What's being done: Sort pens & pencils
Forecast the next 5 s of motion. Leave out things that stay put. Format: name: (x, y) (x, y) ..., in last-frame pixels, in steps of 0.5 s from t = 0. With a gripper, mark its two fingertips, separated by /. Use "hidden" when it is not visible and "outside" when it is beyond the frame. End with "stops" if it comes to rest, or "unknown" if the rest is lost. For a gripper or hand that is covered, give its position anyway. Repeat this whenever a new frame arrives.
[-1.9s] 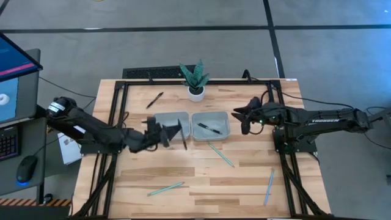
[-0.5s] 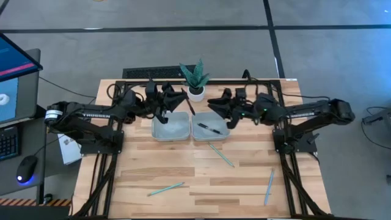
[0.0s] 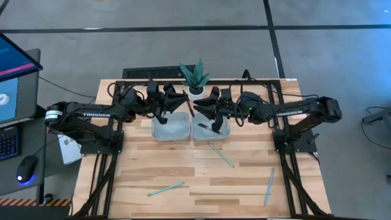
black pen: (189, 104) (189, 105) (189, 103) (189, 104) (189, 104) (189, 104) (189, 104) (189, 104) (189, 106) (190, 114) (203, 120)
robot's right gripper: (194, 106)/(194, 101) (194, 107)/(194, 100) (194, 111)/(194, 102) (194, 111)/(194, 102) (193, 109)/(194, 101) (187, 112)/(188, 104) (187, 111)/(187, 107) (187, 110)/(187, 108) (187, 111)/(187, 109) (191, 121)/(191, 119) (208, 126)/(209, 124)

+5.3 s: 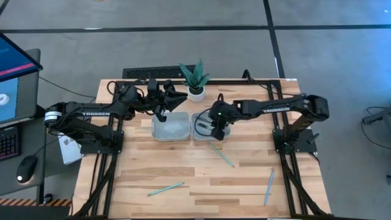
black pen: (210, 123) (210, 125) (209, 128) stops
robot's left gripper: (188, 95)/(187, 98) (189, 96)/(188, 98) (188, 95)/(188, 98) (189, 96)/(188, 98) (190, 94)/(190, 97) (187, 86)/(188, 88) (172, 64)/(176, 68) (164, 69)/(170, 72) (157, 83)/(163, 86) (157, 86)/(163, 89) (155, 86)/(162, 89)
robot's right gripper: (211, 126)/(212, 124) (212, 129)/(213, 127) (213, 130)/(213, 127) (211, 130)/(213, 124) (209, 104)/(212, 96) (228, 88)/(233, 81) (234, 74)/(239, 69) (225, 71)/(229, 66) stops

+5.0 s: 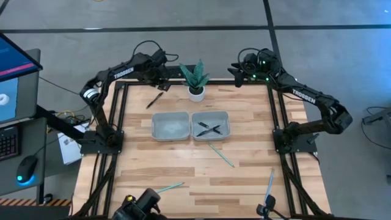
black pen: (155, 100) (155, 100) (155, 100) (155, 100) (155, 100) (155, 101) (156, 101) (155, 100) (154, 94) (159, 86) (178, 87)
robot's left gripper: (155, 86)/(162, 89) (157, 90)/(163, 93) (158, 90)/(164, 94) (158, 93)/(163, 97) (158, 98)/(163, 102) (161, 98)/(163, 99) (161, 97)/(161, 98) (160, 95)/(161, 95) (160, 86)/(161, 87) (162, 74)/(163, 75) (183, 78)/(183, 80)
robot's right gripper: (228, 69)/(231, 64) (228, 70)/(231, 65) (228, 70)/(231, 66) (227, 70)/(231, 66) (227, 70)/(231, 66) (227, 70)/(231, 66) (227, 70)/(231, 66) (227, 70)/(231, 66) (227, 70)/(231, 66) (218, 82)/(219, 77) (209, 101)/(207, 92)

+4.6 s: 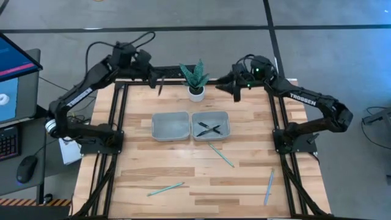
black pen: (161, 84) (183, 87) (193, 87) (201, 88) (204, 87) (205, 87) (205, 87) (206, 87) stops
robot's left gripper: (166, 72)/(167, 73) (186, 80)/(186, 81) (196, 80)/(196, 82) (205, 82)/(204, 84) (204, 81)/(204, 83) (205, 78)/(204, 80) (205, 78)/(205, 80) (205, 77)/(204, 79) (210, 79)/(210, 81) stops
robot's right gripper: (216, 87)/(216, 81) (208, 102)/(207, 92) (204, 101)/(205, 92) (204, 100)/(205, 91) (204, 97)/(205, 87) (204, 97)/(205, 87) (204, 96)/(205, 90) stops

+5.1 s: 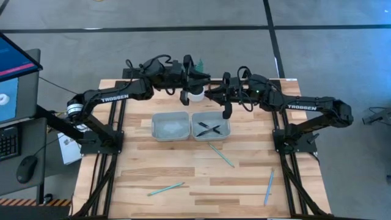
black pen: (209, 89) (208, 99) (208, 110) (208, 121) (211, 123) stops
robot's left gripper: (210, 75)/(210, 80) (192, 69)/(192, 78) (179, 73)/(180, 81) (177, 76)/(179, 84) (177, 77)/(179, 84) (177, 77)/(179, 85) (176, 81)/(178, 88) stops
robot's right gripper: (205, 95)/(205, 92) (205, 101)/(205, 99) (205, 116)/(205, 114) (210, 130)/(210, 128) (212, 134)/(212, 132) (211, 133)/(212, 130) (201, 116)/(202, 113) (204, 107)/(205, 104) (201, 116)/(202, 114) (206, 122)/(207, 119) (215, 129)/(216, 126)

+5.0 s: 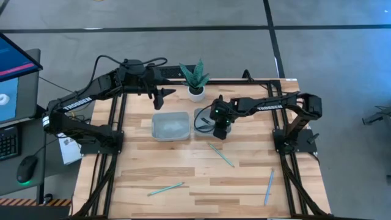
robot's left gripper: (174, 83)/(176, 90) (174, 82)/(176, 89) (173, 84)/(175, 91) (174, 91)/(176, 98) (176, 105)/(177, 112) (177, 111)/(178, 118) (176, 116)/(178, 123) (175, 121)/(177, 129) (174, 125)/(175, 133) stops
robot's right gripper: (215, 129)/(216, 126) (209, 122)/(210, 119) (223, 119)/(225, 115) (234, 136)/(237, 129) (244, 143)/(248, 134) (240, 147)/(245, 139) (235, 151)/(241, 144) (227, 157)/(232, 149) (223, 157)/(228, 150) (222, 162)/(226, 154) (222, 165)/(227, 157)

